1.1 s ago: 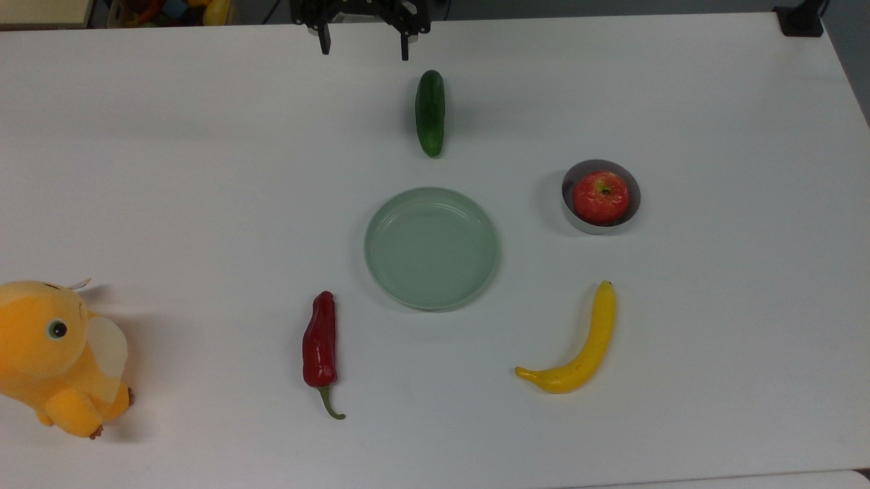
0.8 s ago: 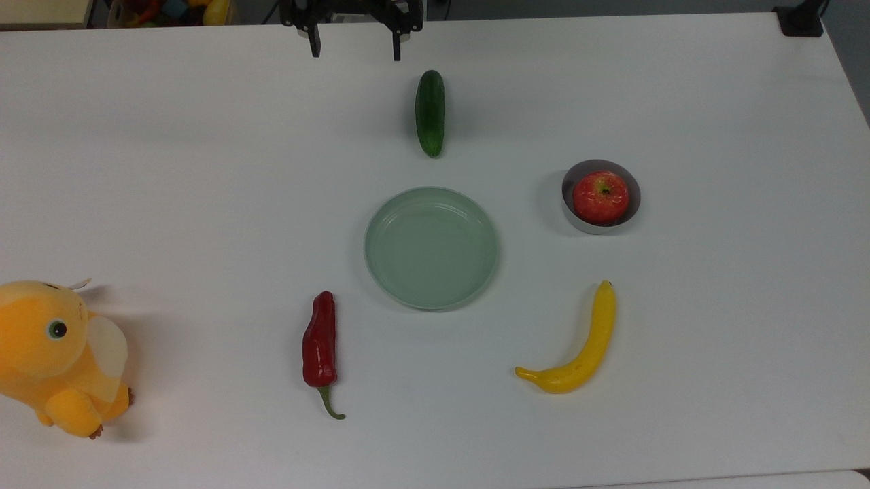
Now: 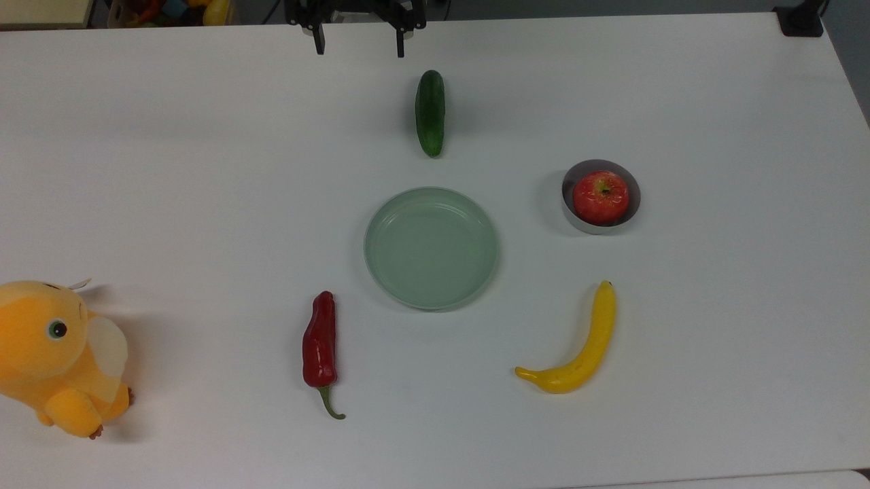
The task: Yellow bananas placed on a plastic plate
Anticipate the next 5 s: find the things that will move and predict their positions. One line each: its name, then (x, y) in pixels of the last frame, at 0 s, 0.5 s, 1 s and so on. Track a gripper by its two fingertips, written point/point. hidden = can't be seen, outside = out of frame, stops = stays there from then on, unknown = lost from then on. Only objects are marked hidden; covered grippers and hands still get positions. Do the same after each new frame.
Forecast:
gripper: (324, 49)/(396, 52) (328, 51)/(399, 54) (335, 53)/(405, 55) (336, 53)/(406, 55) (356, 74)/(423, 76) (445, 163)/(508, 180) (497, 229)/(553, 256) (546, 273)/(605, 294) (575, 292)/(635, 307) (587, 299)/(647, 310) (599, 310)/(629, 315)

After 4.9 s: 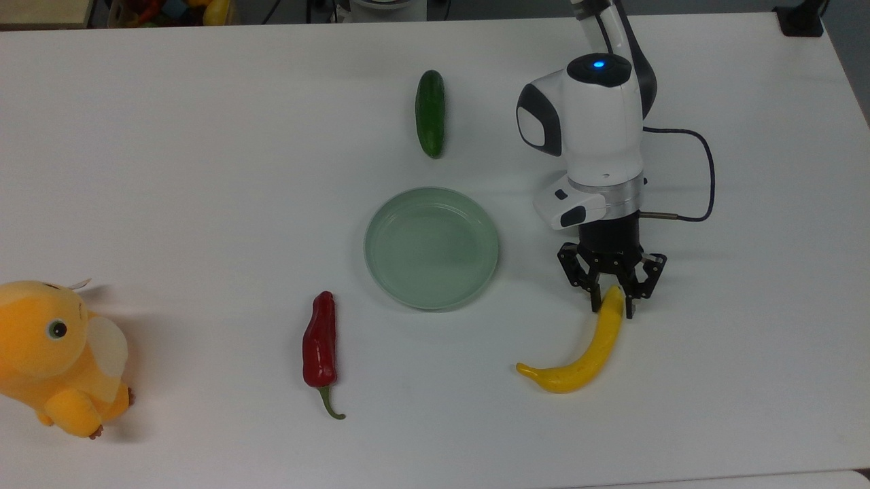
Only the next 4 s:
yellow banana: (589, 355) (587, 355) (587, 353) (573, 329) (505, 270) (463, 248) (446, 254) stops
gripper: (598, 309)/(631, 315) (600, 313)/(622, 317) (598, 314)/(620, 317) (600, 287)/(624, 289) (522, 224)/(544, 228) (476, 202)/(496, 208) (457, 203)/(494, 213) (439, 179)/(497, 194) (392, 89)/(459, 96)

